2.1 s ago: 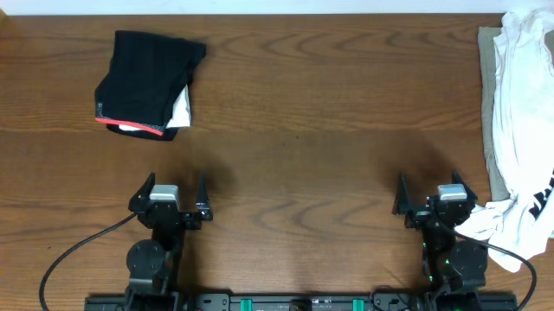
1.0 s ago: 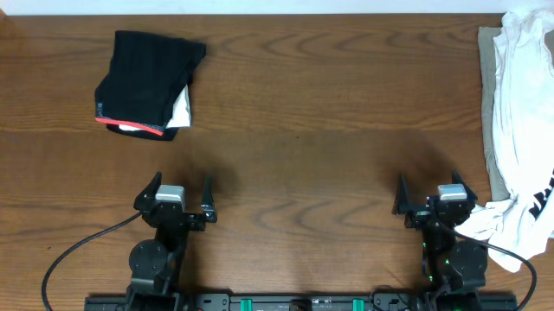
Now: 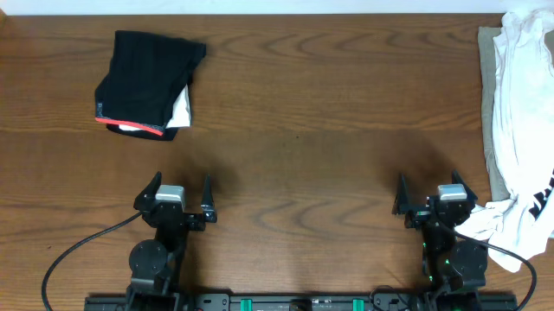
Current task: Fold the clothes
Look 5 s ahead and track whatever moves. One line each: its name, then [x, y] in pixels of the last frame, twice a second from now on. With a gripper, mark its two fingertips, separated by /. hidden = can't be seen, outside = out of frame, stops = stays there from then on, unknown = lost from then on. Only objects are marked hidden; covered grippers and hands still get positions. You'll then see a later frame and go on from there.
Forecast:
robot's right gripper: [401, 174]/[449, 171] [401, 174]/[450, 171] [397, 175]/[445, 171] [414, 180]/[466, 177] [428, 184]/[479, 193] [413, 178]/[462, 188] [448, 174]/[487, 199] [458, 191]/[481, 218] [460, 200]/[481, 227] [462, 205]/[482, 232] [466, 212]/[480, 229]

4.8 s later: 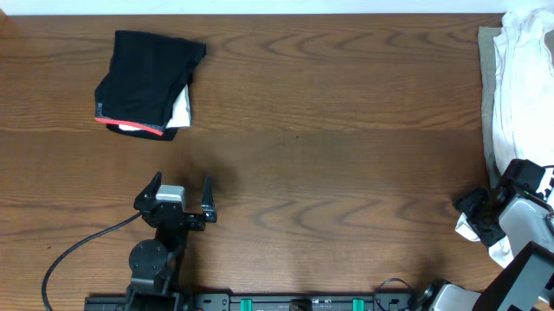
white printed T-shirt: [525, 138] [525, 138] [522, 136] [509, 131] [479, 123] [450, 114] [442, 113] stops
grey-khaki garment: [519, 128] [519, 128] [519, 128] [515, 130] [504, 134] [492, 139] stops
robot's right gripper: [463, 208]/[482, 231] [466, 214]/[476, 226] [450, 206]/[450, 206] [411, 181]/[411, 181] [342, 135]/[342, 135] [268, 128]/[275, 129] [312, 109]/[352, 113] [466, 141]/[502, 167] [494, 162]/[514, 190] [488, 155]/[501, 173] [490, 153]/[495, 160]

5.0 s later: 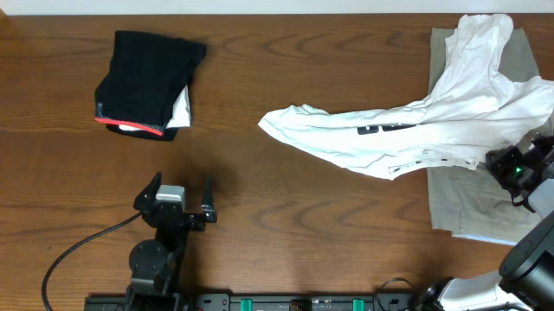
white printed T-shirt: [441, 114] [441, 114] [441, 114] [441, 114] [442, 117] [429, 122] [420, 126] [416, 129] stops
robot's right gripper: [490, 153]/[495, 160] [492, 151]/[497, 158] [493, 148]/[501, 158] [488, 151]/[489, 152] [476, 160]/[476, 160] [420, 196]/[420, 196] [378, 220]/[378, 220] [369, 225]/[379, 230] [371, 169]/[400, 176] [418, 155]/[454, 166] [437, 149]/[463, 158]

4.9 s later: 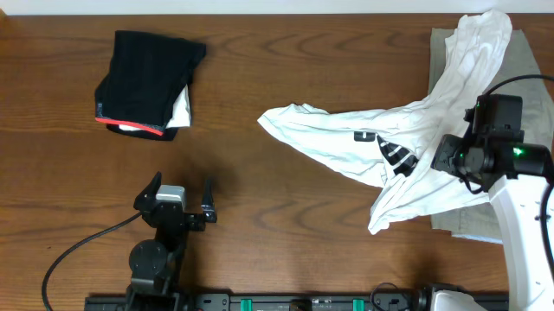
robot's left gripper: [162, 174]/[207, 178] [164, 173]/[210, 178] [190, 168]/[232, 183] [226, 124]/[264, 135] [269, 126]/[302, 136] [284, 127]/[293, 128] [294, 138]/[294, 138] [296, 136]/[296, 136] [276, 124]/[277, 124] [259, 100]/[260, 100] [258, 100]/[259, 100]
robot's right gripper: [438, 154]/[463, 163] [432, 149]/[455, 157] [431, 151]/[454, 158] [431, 150]/[456, 158] [431, 150]/[457, 158] [430, 150]/[457, 158] [430, 150]/[457, 158] [430, 150]/[457, 158] [430, 150]/[457, 158] [430, 149]/[457, 158] [425, 148]/[461, 159]

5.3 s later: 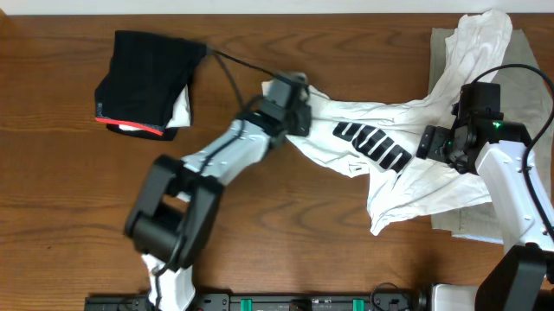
white printed T-shirt: [411, 130] [411, 130] [409, 127] [398, 116] [394, 115] [394, 115] [394, 115] [394, 115] [392, 115] [383, 113] [379, 112]
robot's left gripper: [302, 114]/[302, 114] [309, 132]/[309, 132] [307, 111]/[308, 111] [267, 81]/[268, 81] [252, 85]/[263, 83] [290, 129]/[302, 127] [287, 125]/[301, 122] [275, 130]/[287, 127] [267, 124]/[276, 123] [239, 115]/[249, 115] [216, 113]/[242, 112]

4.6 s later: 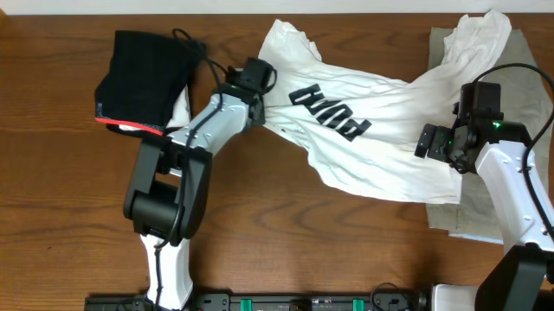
white printed T-shirt: [381, 112] [379, 112] [377, 112] [376, 112] [376, 112] [374, 113] [371, 113] [351, 117] [334, 119] stops
grey-khaki garment: [487, 140] [487, 140] [487, 140] [486, 140] [486, 140] [486, 140] [486, 140] [476, 141] [467, 143] stops
robot's left gripper: [232, 114]/[244, 113] [216, 113]/[243, 111] [235, 124]/[267, 121] [262, 154]/[293, 152] [290, 161]/[321, 162] [294, 164]/[324, 165] [302, 171]/[309, 172] [277, 177]/[283, 178] [242, 173]/[258, 173] [242, 156]/[270, 154] [262, 129]/[301, 126]
robot's right gripper: [423, 146]/[466, 160] [424, 147]/[467, 160] [424, 147]/[468, 160] [424, 147]/[467, 160] [424, 147]/[467, 160] [424, 146]/[467, 160] [424, 147]/[467, 160] [424, 147]/[467, 160] [423, 148]/[464, 161] [421, 148]/[421, 148] [406, 153]/[406, 153]

